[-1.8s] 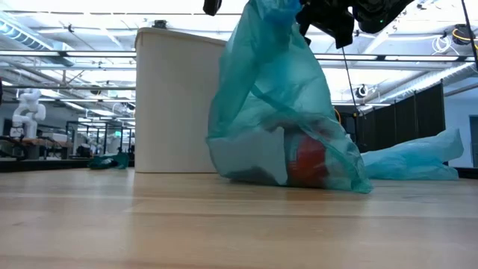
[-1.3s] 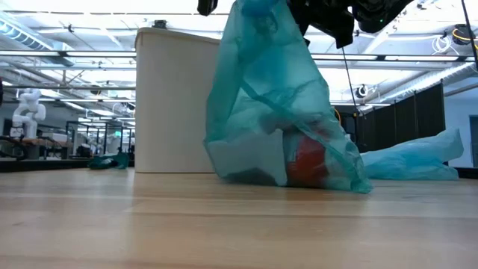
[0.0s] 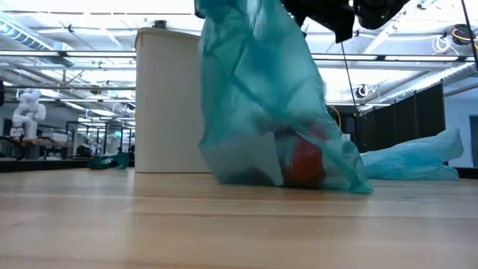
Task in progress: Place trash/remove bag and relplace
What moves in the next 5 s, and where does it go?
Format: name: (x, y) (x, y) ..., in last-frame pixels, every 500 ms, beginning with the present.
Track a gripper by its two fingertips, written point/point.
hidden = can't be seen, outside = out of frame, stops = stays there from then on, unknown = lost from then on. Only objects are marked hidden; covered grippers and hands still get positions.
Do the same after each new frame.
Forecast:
filled green trash bag: (270, 102) (271, 107) (269, 107) (264, 105) (266, 107) (267, 108) (266, 107) (265, 107) (260, 98) (250, 84) (233, 87)
robot's left gripper: outside outside (236, 7)/outside outside outside outside (208, 10)/outside (210, 20)/(224, 7) outside outside outside
robot's right gripper: outside outside outside outside outside (267, 2)/(267, 2) (266, 3)/(266, 3) (263, 3)/(263, 3) outside outside outside

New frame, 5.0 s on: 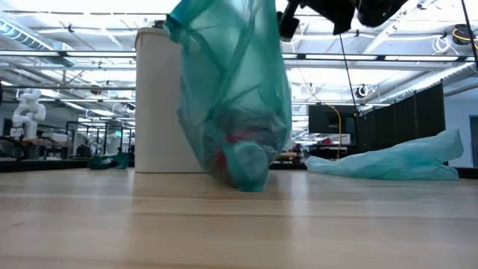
filled green trash bag: (233, 87) (230, 85) (231, 89) (233, 92) (238, 89) (251, 85) (278, 66) (287, 78) (280, 96) stops

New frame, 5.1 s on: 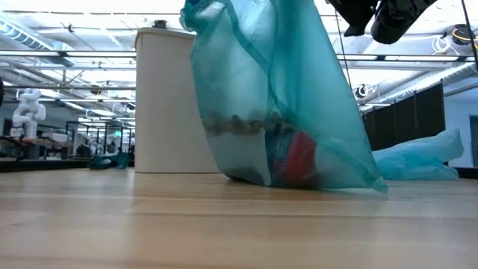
filled green trash bag: (277, 96) (279, 85) (286, 84) (292, 91) (282, 90) (269, 95) (256, 101) (252, 102) stops

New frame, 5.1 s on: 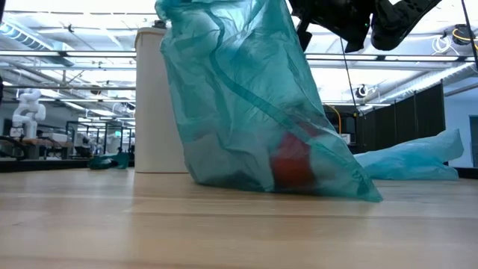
filled green trash bag: (251, 104) (260, 106) (253, 108) (252, 108) (254, 108) (255, 108) (253, 106) (251, 106) (250, 105) (254, 102) (239, 87)

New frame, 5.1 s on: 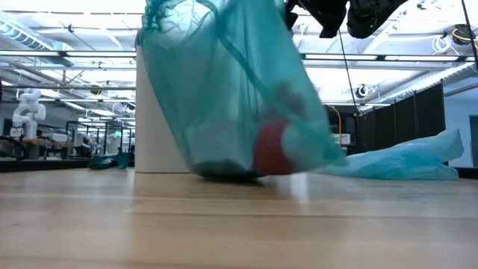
filled green trash bag: (235, 84) (228, 93) (226, 92) (222, 94) (222, 96) (224, 98) (222, 97) (222, 94) (222, 94) (224, 93) (233, 94)

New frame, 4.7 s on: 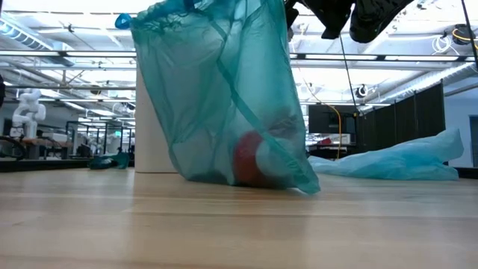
filled green trash bag: (226, 93) (238, 95) (248, 93) (250, 92) (245, 88) (224, 87) (201, 97) (197, 107) (186, 108) (180, 108) (181, 108)

